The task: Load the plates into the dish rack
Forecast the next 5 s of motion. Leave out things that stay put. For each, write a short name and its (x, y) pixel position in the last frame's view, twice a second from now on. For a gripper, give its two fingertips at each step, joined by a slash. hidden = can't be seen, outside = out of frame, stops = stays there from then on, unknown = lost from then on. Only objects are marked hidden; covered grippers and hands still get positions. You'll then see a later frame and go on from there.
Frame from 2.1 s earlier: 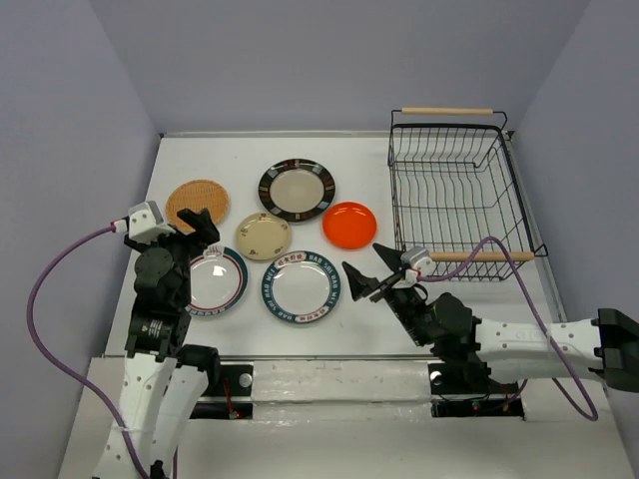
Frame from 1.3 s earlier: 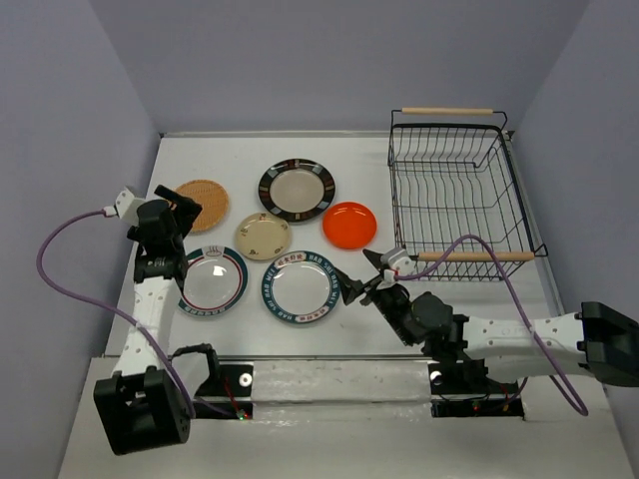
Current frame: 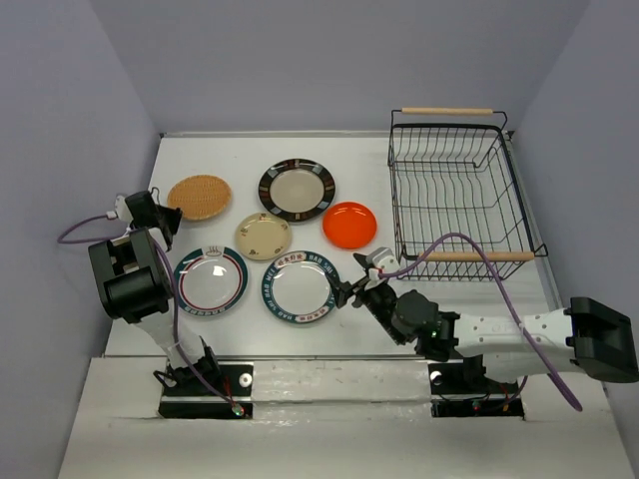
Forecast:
woven wicker plate: (199, 198) (226, 195) (255, 193) (284, 219) (316, 213) (400, 154) (479, 144) (484, 156) (487, 165) (488, 171) (488, 176)
robot's left gripper: (178, 212)/(178, 212) (188, 189)/(188, 189) (224, 202)/(225, 202) (251, 219)/(251, 219) (260, 224)/(274, 230) (264, 231)/(287, 248) (271, 247)/(295, 270) (266, 247)/(292, 268) (266, 247)/(292, 266) (266, 247)/(292, 265) (259, 242)/(288, 256)
robot's right gripper: (326, 270)/(352, 253) (302, 283)/(327, 260) (311, 208)/(338, 195) (314, 223)/(333, 210) (315, 225)/(316, 225) (440, 149)/(441, 150) (502, 159)/(503, 159) (506, 163)/(507, 164) (497, 173)/(497, 173) (485, 167)/(513, 168) (447, 112)/(476, 119)

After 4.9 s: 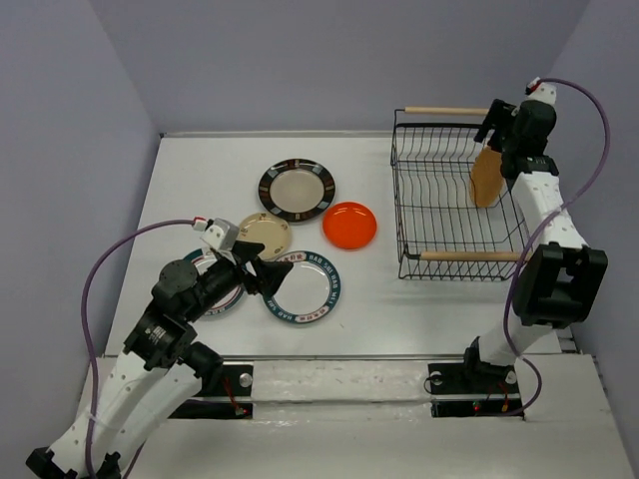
dark-rimmed beige plate: (297, 190) (297, 190) (297, 190) (292, 189) (284, 187) (274, 182) (273, 158) (371, 118) (481, 112) (482, 152) (486, 163)
robot's left gripper: (264, 245)/(292, 261) (241, 233)/(273, 240) (237, 232)/(269, 236) (241, 233)/(272, 239) (242, 233)/(274, 240) (242, 233)/(274, 240) (241, 233)/(273, 239) (242, 234)/(273, 243) (251, 239)/(281, 251) stops
robot's right gripper: (481, 127)/(510, 135) (345, 145)/(349, 145) (323, 173)/(341, 175) (324, 185)/(337, 189) (309, 186)/(311, 187) (303, 181)/(304, 182) (298, 151)/(299, 152) (408, 85)/(409, 86) (511, 99)/(512, 99) (516, 117)/(517, 117) (502, 132)/(503, 132)

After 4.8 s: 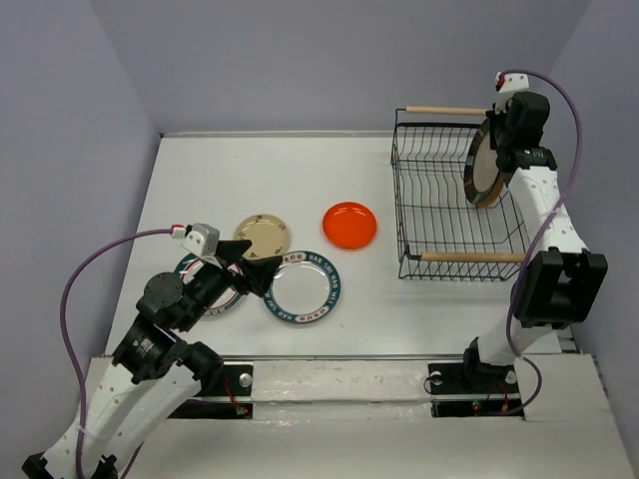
white plate with lettered teal rim: (301, 286) (301, 286) (301, 286) (301, 286) (301, 286) (301, 286) (301, 286) (301, 286) (300, 289) (294, 306) (287, 283)
robot's left gripper: (252, 241)/(281, 256) (251, 241)/(281, 255) (252, 240)/(281, 255) (251, 239)/(281, 252) (249, 238)/(279, 248) (233, 232)/(265, 235) (215, 226)/(249, 225) (214, 222)/(248, 221) stops
robot's right gripper: (506, 127)/(507, 127) (503, 131)/(504, 131) (496, 138)/(497, 138) (492, 137)/(495, 136) (489, 120)/(519, 117) (390, 97)/(395, 95) (286, 211)/(299, 207) (295, 255)/(307, 245) (296, 265)/(304, 256) (302, 281)/(304, 278) (300, 267)/(300, 267)

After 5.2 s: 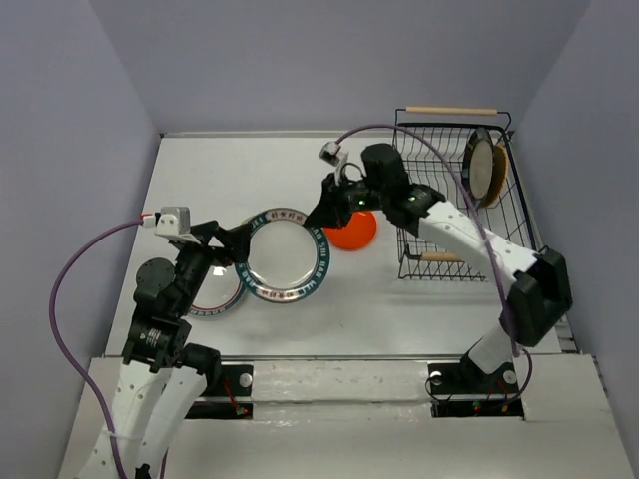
white plate with lettered teal rim: (283, 255) (407, 131) (462, 145) hidden hidden hidden hidden (460, 169) stops
white plate with green and red rings: (210, 280) (210, 280) (210, 280) (210, 280) (210, 280) (210, 280) (210, 280) (210, 280) (210, 280) (211, 281) (251, 253)
robot's left gripper: (217, 220)/(250, 222) (222, 222)/(254, 227) (226, 223)/(258, 229) (228, 224)/(260, 230) (228, 224)/(260, 230) (228, 224)/(260, 229) (226, 223)/(259, 227) (198, 224)/(231, 215) stops
robot's right gripper: (305, 222)/(305, 222) (445, 125)/(445, 125) (492, 129)/(492, 129) (479, 148)/(479, 148) (476, 154)/(477, 154) (465, 154)/(481, 153) (439, 133)/(467, 135) (287, 225)/(304, 221) (245, 284)/(259, 284) (236, 284)/(237, 284) (262, 272)/(262, 272)

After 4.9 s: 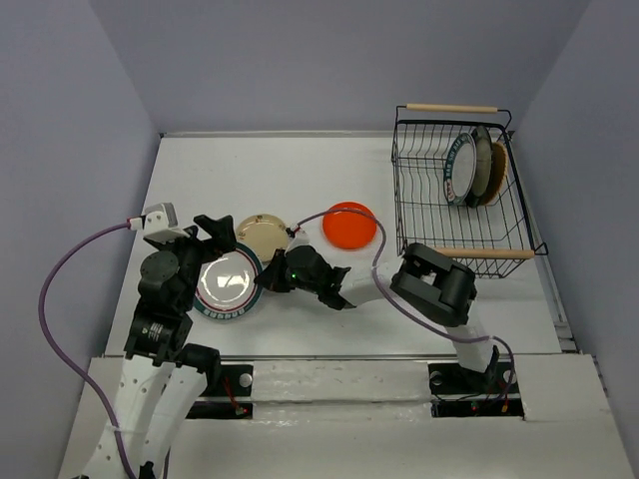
white plate with green and red rings: (226, 280) (354, 143) (418, 142) (445, 149) (444, 157) (454, 152) (453, 162) (452, 168) stops
robot's left gripper: (196, 225)/(229, 216) (200, 225)/(234, 219) (205, 224)/(239, 220) (208, 224)/(241, 220) (211, 224)/(244, 220) (212, 224)/(246, 220) (212, 224)/(246, 220) (220, 222)/(253, 220) (254, 230)/(280, 227) (299, 241)/(321, 237) (317, 222)/(337, 218)
robot's right gripper: (256, 278)/(256, 278) (383, 157)/(383, 157) (468, 136)/(469, 136) (468, 153)/(468, 153) (462, 163)/(463, 163) (476, 158)/(477, 158) (468, 173)/(468, 173) (457, 167)/(475, 169) (442, 143)/(471, 149) (405, 186)/(427, 186) (400, 196)/(419, 194)

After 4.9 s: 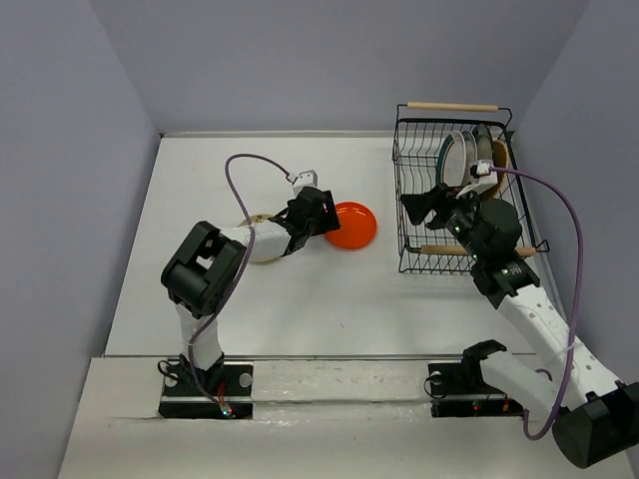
small orange plate: (349, 226) (342, 227) (333, 226) (325, 223) (342, 208) (418, 142) hidden hidden (432, 172) (438, 176) (440, 177)
robot's left gripper: (316, 221)/(338, 217) (329, 212)/(329, 212) (303, 210)/(303, 210) (294, 217)/(294, 217) (282, 213)/(307, 215) (231, 223)/(266, 227) (230, 227)/(265, 232) (230, 227)/(266, 232) (229, 226)/(264, 229) (228, 229)/(261, 227) (236, 242)/(263, 230)
robot's right gripper: (400, 195)/(420, 193) (397, 197)/(416, 194) (372, 211)/(391, 205) (343, 220)/(357, 212) (340, 213)/(341, 213) (438, 143)/(440, 143) (446, 158)/(448, 158) (448, 159)/(450, 159) (441, 164)/(445, 164) (429, 147)/(455, 151) (406, 146)/(431, 149)

